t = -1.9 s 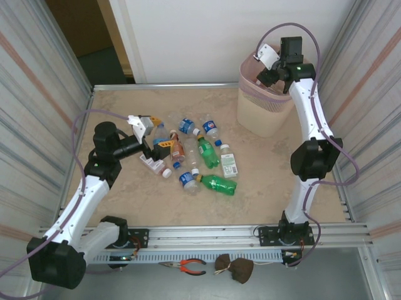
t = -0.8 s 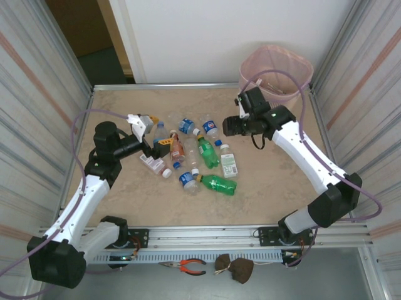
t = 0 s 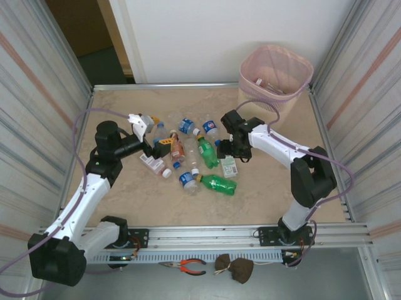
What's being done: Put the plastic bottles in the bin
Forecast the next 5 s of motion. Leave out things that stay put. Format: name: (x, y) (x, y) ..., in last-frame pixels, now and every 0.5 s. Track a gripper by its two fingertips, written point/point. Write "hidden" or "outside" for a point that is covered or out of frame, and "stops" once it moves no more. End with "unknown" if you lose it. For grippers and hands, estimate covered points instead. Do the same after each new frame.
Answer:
clear bottle with white label: (228, 162) (228, 162) (231, 161) (233, 161) (235, 160) (233, 150) (236, 130) (260, 93) (276, 63) (272, 68) (266, 85)
robot's right gripper: (222, 156)/(239, 156) (221, 159)/(238, 159) (223, 160)/(240, 160) (226, 163)/(242, 162) (228, 163)/(242, 162) (226, 151)/(241, 150) (226, 132)/(243, 131) (250, 94)/(267, 95) (274, 58)/(289, 64) (267, 64)/(277, 73) (258, 83)/(266, 93)

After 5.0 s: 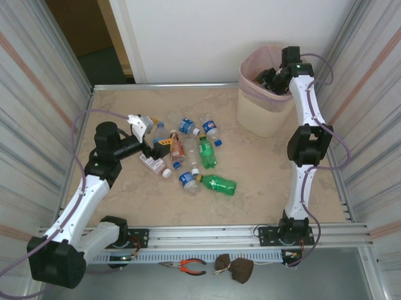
robot's right gripper: (257, 83)/(266, 93) (253, 88)/(263, 99) (255, 87)/(268, 100) (262, 77)/(276, 92) (265, 68)/(283, 79) (247, 92)/(268, 88) (226, 147)/(238, 129) (221, 178)/(226, 158) (213, 188)/(218, 168) (212, 191)/(217, 171) (213, 192)/(218, 174)

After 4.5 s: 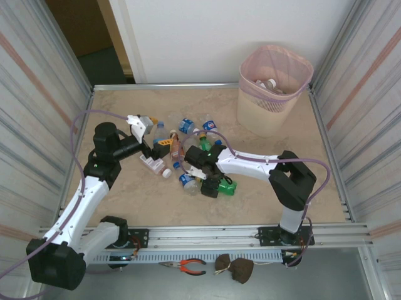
green bottle with yellow cap: (217, 184) (217, 184) (217, 184) (220, 182) (224, 177) (231, 152) (248, 110) (273, 75) (281, 70) (279, 85) (278, 92)
robot's right gripper: (212, 191)/(217, 171) (213, 192)/(218, 174) (214, 191)/(218, 176) (215, 189)/(219, 176) (220, 185)/(225, 173) (222, 157)/(232, 149) (244, 106)/(255, 105) (276, 62)/(285, 69) (278, 62)/(287, 70) (270, 88)/(280, 94) (270, 94)/(279, 100)

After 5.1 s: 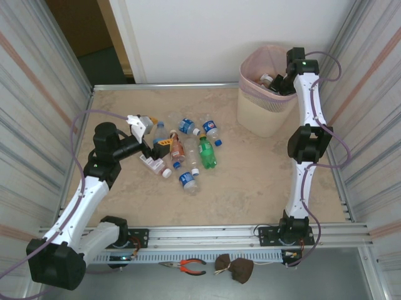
clear bottle with white label: (264, 84) (267, 86) (271, 88) (276, 88) stops
robot's left gripper: (158, 122)/(173, 141) (158, 122)/(173, 141) (158, 122)/(173, 141) (158, 122)/(173, 141) (158, 122)/(173, 141) (155, 120)/(171, 138) (135, 114)/(156, 127) (125, 114)/(148, 124) stops
robot's right gripper: (270, 94)/(279, 101) (265, 95)/(279, 104) (267, 87)/(283, 97) (273, 78)/(289, 88) (267, 69)/(284, 75) (233, 87)/(252, 87) (201, 128)/(218, 123) (181, 157)/(195, 151) (176, 171)/(188, 165) (177, 177)/(189, 171) (176, 181)/(189, 175)

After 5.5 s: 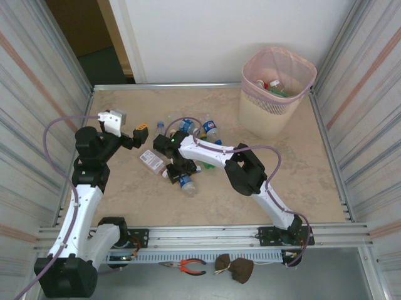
blue-label water bottle with blue cap: (184, 179) (184, 176) (185, 167) (204, 148) (232, 109) (276, 76) (284, 74) (285, 81) (287, 88) stops
robot's left gripper: (123, 114)/(146, 124) (123, 114)/(146, 124) (131, 113)/(151, 125) (146, 116)/(161, 132) (155, 120)/(167, 138) stops
robot's right gripper: (177, 181)/(188, 176) (176, 177)/(187, 172) (176, 168)/(188, 163) (195, 143)/(208, 141) (225, 107)/(237, 109) (272, 69)/(283, 75) (284, 59)/(297, 61) (277, 76)/(289, 72) (282, 90)/(296, 86) (274, 91)/(294, 85) (276, 77)/(296, 73)

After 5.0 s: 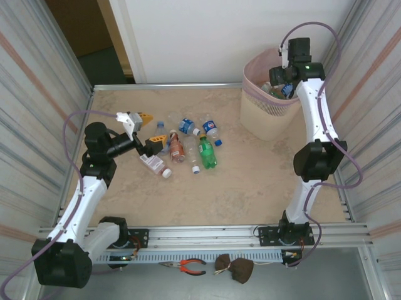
Pepsi bottle with blue cap: (211, 129) (211, 129) (211, 129) (211, 129) (211, 129) (211, 129) (211, 129) (211, 129) (211, 129) (211, 127) (211, 120)
robot's right gripper: (276, 77)/(296, 73) (283, 79)/(294, 79) (281, 90)/(289, 90) (274, 75)/(285, 74) (239, 76)/(250, 74) (205, 99)/(215, 96) (199, 115)/(211, 111) (199, 119)/(213, 116) (202, 124)/(215, 121) (203, 124)/(214, 122) (201, 108)/(212, 105)

